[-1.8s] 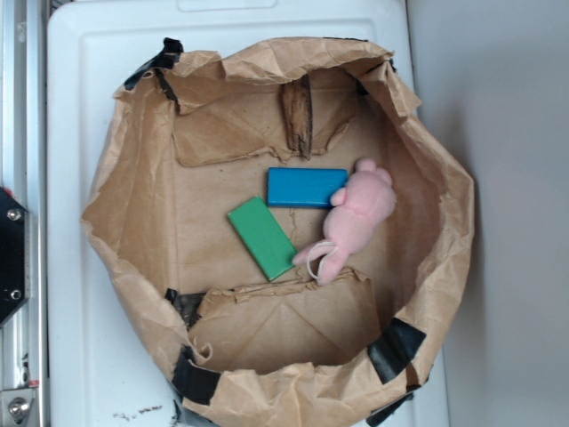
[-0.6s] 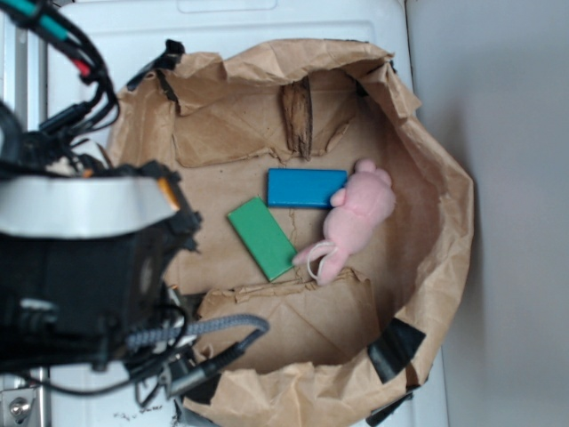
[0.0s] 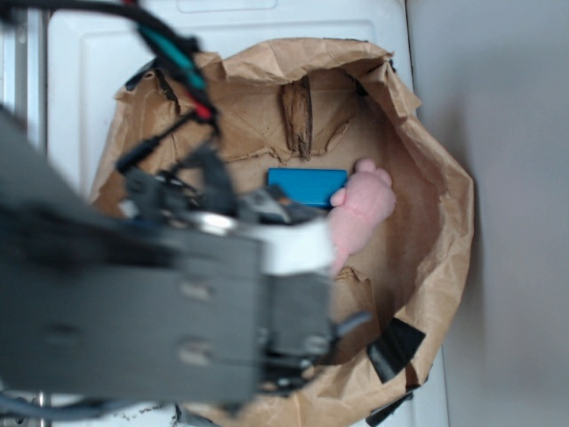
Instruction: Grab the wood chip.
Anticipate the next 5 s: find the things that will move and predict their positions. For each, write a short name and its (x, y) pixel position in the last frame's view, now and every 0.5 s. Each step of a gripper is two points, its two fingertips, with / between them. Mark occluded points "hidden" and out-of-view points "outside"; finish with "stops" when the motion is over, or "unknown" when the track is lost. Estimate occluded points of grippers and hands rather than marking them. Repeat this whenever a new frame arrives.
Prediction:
blue block: (307, 188) hidden hidden hidden hidden (301, 185) (300, 186) (300, 186) (296, 189) (293, 192) (293, 193)
pink plush bunny: (353, 218) (353, 218) (353, 218) (354, 217) (357, 213) (354, 207) (350, 215) (352, 217) (349, 225) (347, 234) (346, 239)
black robot gripper: (209, 254)/(298, 342) (272, 191)/(365, 261) (287, 178)/(378, 239) (290, 176)/(379, 229) (298, 165)/(387, 209) (274, 119)/(370, 161) (240, 102)/(343, 148) (254, 111)/(350, 155) (258, 130)/(349, 177) (240, 153)/(333, 191) (219, 167)/(317, 195)

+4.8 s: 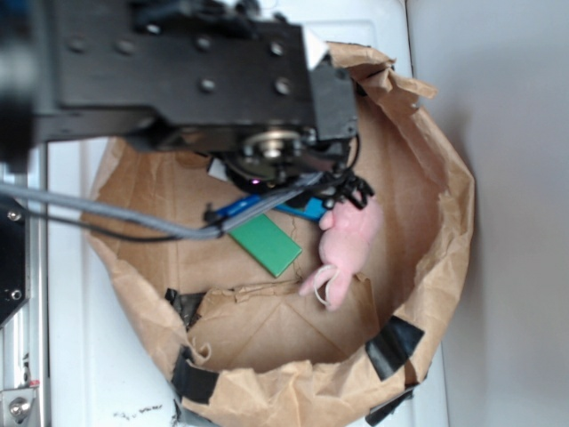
black robot gripper: (222, 169)/(320, 196) (223, 163)/(322, 192) (257, 153)/(365, 181) (265, 141)/(370, 155) (251, 121)/(352, 131) (258, 115)/(333, 123) (268, 116)/(326, 125) (268, 112)/(318, 124) (262, 109)/(319, 122) (253, 105)/(327, 120) (252, 115)/(321, 131)

